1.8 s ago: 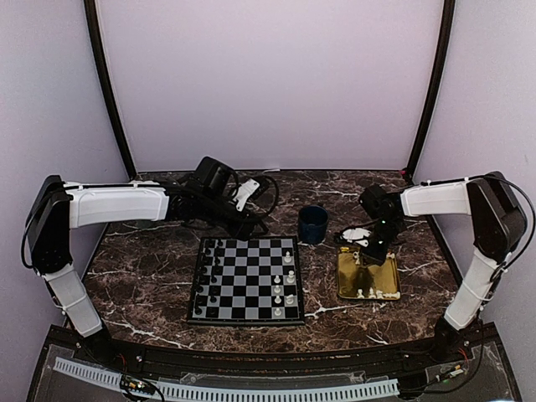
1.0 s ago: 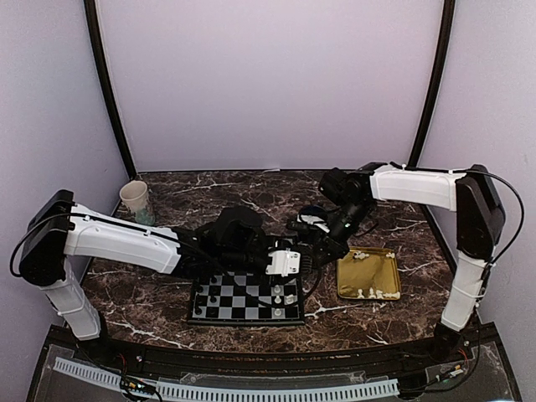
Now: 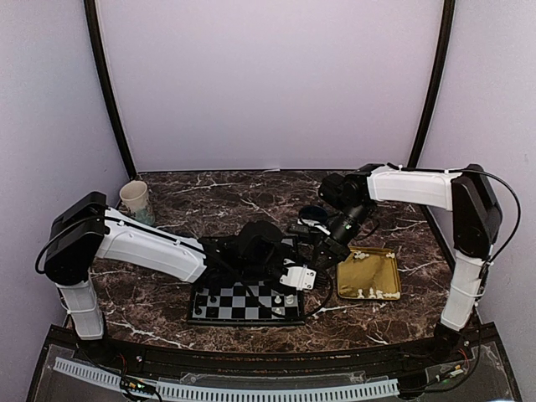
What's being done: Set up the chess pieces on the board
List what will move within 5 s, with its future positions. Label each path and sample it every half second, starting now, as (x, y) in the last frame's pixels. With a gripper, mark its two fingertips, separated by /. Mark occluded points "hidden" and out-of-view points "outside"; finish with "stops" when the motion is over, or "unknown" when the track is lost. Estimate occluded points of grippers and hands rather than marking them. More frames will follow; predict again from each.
white chess rook: hidden hidden (303, 232) hidden hidden hidden hidden (306, 214) hidden hidden hidden
robot's left gripper: (309, 262)/(307, 272) (309, 262)/(308, 269) (305, 244)/(307, 250) (300, 223)/(304, 227) (299, 218)/(304, 221) (299, 216)/(304, 220) (293, 213)/(305, 220) (248, 183)/(272, 196) (213, 173)/(235, 182) (216, 177)/(237, 186) (218, 178)/(238, 187)
robot's right gripper: (311, 274)/(311, 273) (312, 272)/(312, 269) (321, 237)/(322, 233) (310, 212)/(313, 208) (301, 213)/(303, 212) (299, 213)/(301, 213) (298, 213)/(299, 212) (308, 213)/(309, 211) (292, 274)/(292, 271) (293, 311)/(292, 306) (291, 313)/(290, 308)

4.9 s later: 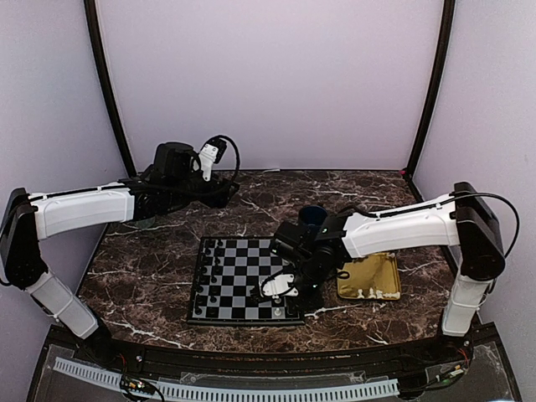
robot's left gripper: (218, 178)/(238, 187) (219, 178)/(239, 188) (217, 178)/(241, 189) (218, 181)/(244, 195) (210, 168)/(238, 181) (222, 179)/(239, 191) (223, 181)/(240, 193) stops
robot's right gripper: (291, 312)/(290, 307) (291, 315)/(289, 307) (295, 299)/(290, 262) (334, 223)/(347, 192) (381, 230)/(387, 218) (388, 258)/(388, 248) (389, 260)/(389, 253) (389, 258)/(388, 251) (390, 258)/(390, 252) (386, 256)/(386, 253) (343, 246)/(344, 243)

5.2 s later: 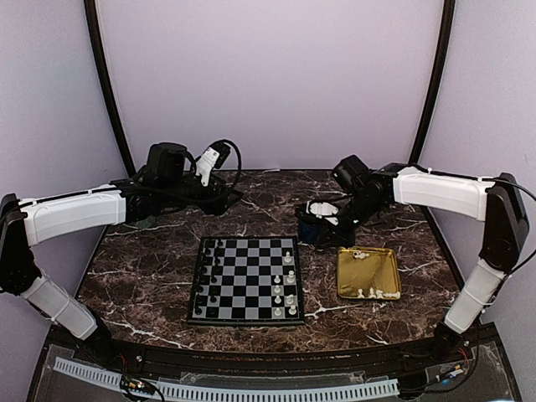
robot's right gripper: (319, 247)/(319, 243) (285, 241)/(287, 238) (281, 235)/(282, 233) (277, 238)/(279, 235) (273, 239)/(276, 236) (273, 239)/(275, 235) (272, 239)/(274, 236) (273, 240)/(275, 237) (273, 241)/(276, 237) (318, 205)/(321, 201) (363, 251)/(365, 246)

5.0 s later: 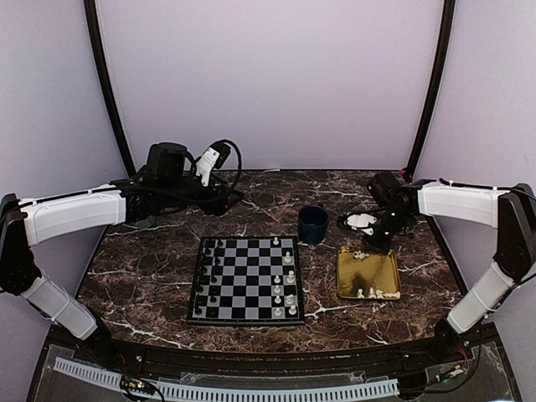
white chess pawn: (363, 255) (363, 255) (363, 255) (363, 257) (357, 250) (335, 235) hidden hidden hidden (269, 259) (269, 259)
robot's left gripper: (227, 184)/(243, 196) (227, 185)/(243, 196) (228, 186)/(243, 197) (228, 186)/(244, 198) (233, 193)/(248, 204) (255, 206)/(266, 217) (210, 163)/(227, 172) (200, 155)/(218, 164) (203, 158)/(220, 167) (237, 185)/(249, 193) (269, 244)/(278, 255)
robot's right gripper: (363, 251)/(365, 246) (367, 257)/(367, 251) (366, 259)/(367, 253) (366, 260)/(367, 256) (365, 264)/(365, 262) (338, 236)/(338, 233) (295, 239)/(294, 236) (277, 254)/(275, 250) (278, 250)/(272, 240) (327, 202)/(330, 189) (356, 217)/(361, 209)

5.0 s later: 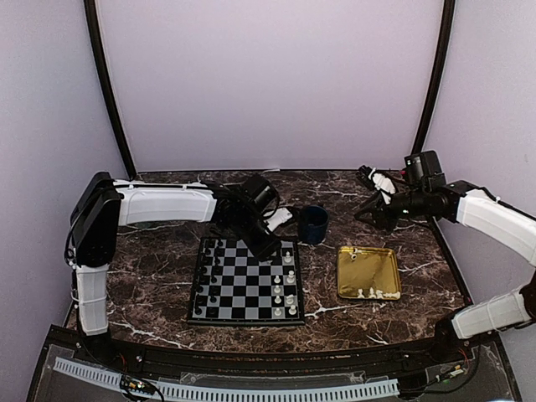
white chess pawn: (269, 259) (269, 258) (270, 256) (275, 250) stops
robot's left gripper: (268, 245)/(277, 257) (265, 248)/(271, 256) (271, 253)/(273, 256) (276, 245)/(278, 247) (277, 247)/(279, 250) (274, 244)/(281, 252) (261, 230)/(272, 239) (260, 236)/(270, 244) stops
robot's right gripper: (355, 217)/(360, 208) (351, 218)/(356, 209) (350, 221)/(355, 212) (350, 222)/(355, 214) (349, 224)/(354, 215) (352, 222)/(358, 214) (355, 250)/(360, 245) (350, 252)/(355, 248) (348, 256)/(352, 252) (350, 256)/(355, 252) (352, 258)/(355, 255)

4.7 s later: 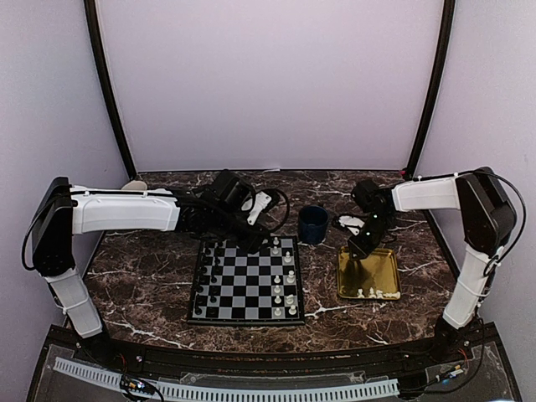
white chess pawn: (353, 255) (347, 241) (336, 234) (327, 235) hidden (321, 242) hidden (276, 255) (276, 258) stops
robot's left gripper: (261, 236)/(271, 244) (263, 235)/(274, 243) (294, 226)/(303, 228) (315, 234)/(321, 231) (321, 235)/(323, 233) (319, 237)/(320, 237) (287, 236)/(289, 238) (276, 251)/(278, 253) (276, 256)/(277, 258) (276, 256)/(280, 259) (274, 253)/(282, 261)
robot's right gripper: (351, 259)/(356, 255) (352, 258)/(355, 255) (337, 238)/(338, 235) (325, 243)/(326, 239) (322, 241)/(323, 237) (328, 246)/(330, 235) (349, 247)/(354, 237) stops

